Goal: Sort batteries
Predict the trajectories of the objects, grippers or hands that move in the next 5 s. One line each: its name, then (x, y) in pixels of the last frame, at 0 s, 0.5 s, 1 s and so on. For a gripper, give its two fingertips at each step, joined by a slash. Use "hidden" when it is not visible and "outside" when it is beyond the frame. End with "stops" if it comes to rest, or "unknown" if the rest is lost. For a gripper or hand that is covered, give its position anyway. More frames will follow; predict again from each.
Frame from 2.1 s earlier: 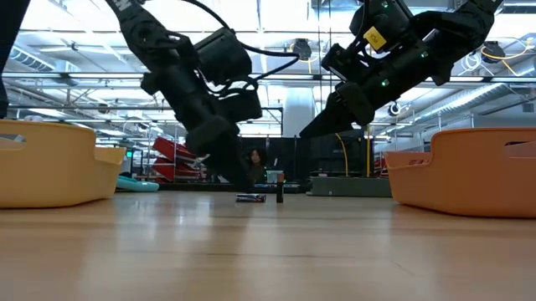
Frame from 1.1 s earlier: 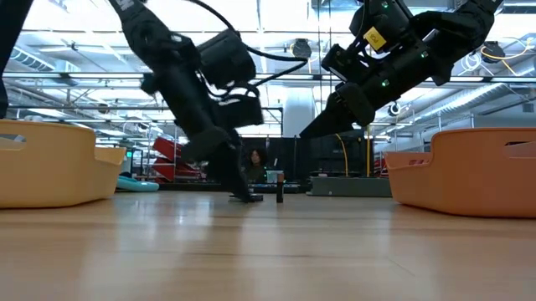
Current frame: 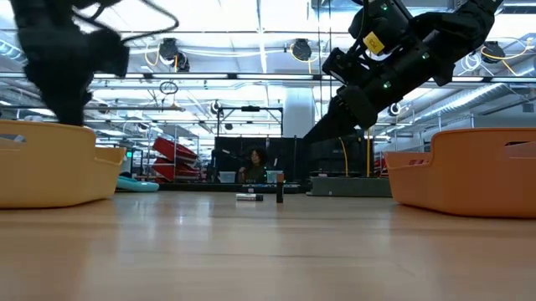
copper-top black battery: (280, 188) (280, 188) (280, 188) (280, 188) (280, 188) (280, 188) (280, 188) (292, 197) (298, 198) (305, 198) (312, 198)
robot's left gripper: (79, 143)/(78, 139) (197, 129)/(201, 126) (244, 176)/(246, 178) (249, 201)/(250, 203) (218, 117)/(218, 116) (59, 138)/(57, 137) (52, 158)/(45, 157) (43, 154)/(33, 152) (42, 154)/(32, 152) (49, 150)/(39, 148) (49, 150)/(37, 149)
robot's right gripper: (304, 139)/(306, 138) (303, 137)/(305, 136) (303, 137)/(305, 136) (303, 137)/(305, 136) (305, 140)/(306, 138) (290, 110)/(291, 110) (274, 157)/(275, 154) (279, 199)/(279, 196) (274, 154)/(274, 154) (292, 199)/(301, 199) (284, 197)/(286, 197)

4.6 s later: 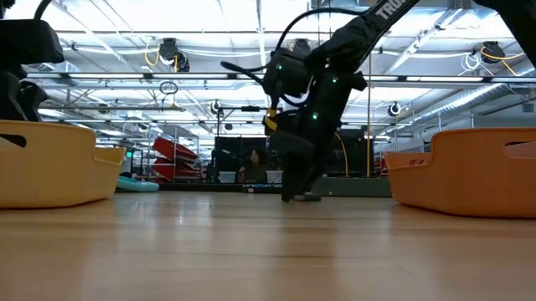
copper-top black battery: (307, 198) (313, 198) (312, 198) (313, 199) (324, 181) (362, 108) hidden hidden hidden hidden hidden
robot's left gripper: (49, 150)/(39, 148) (49, 150)/(37, 149) (54, 149)/(44, 148) (53, 149)/(43, 148) (55, 147)/(45, 146) (64, 131)/(54, 122) (113, 85)/(111, 75) (149, 70)/(150, 66) (137, 87)/(136, 85) (141, 87)/(141, 87) (144, 94)/(144, 94)
robot's right gripper: (288, 205)/(297, 204) (290, 182)/(290, 181) (319, 192)/(313, 187) (317, 212)/(313, 210) (314, 209)/(314, 208) (381, 106)/(381, 106) (456, 133)/(453, 136) (389, 13)/(385, 25) (403, 47)/(399, 53) (410, 56)/(410, 57) (414, 67)/(414, 67)

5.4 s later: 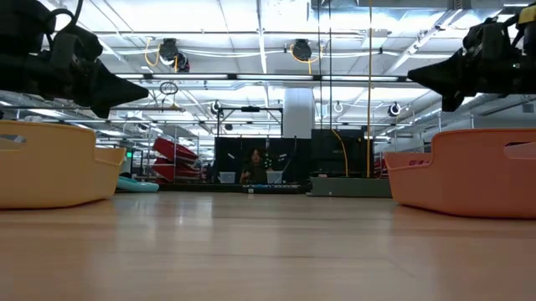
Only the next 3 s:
robot's right gripper: (411, 71)/(411, 71) (410, 83)/(410, 83) stops

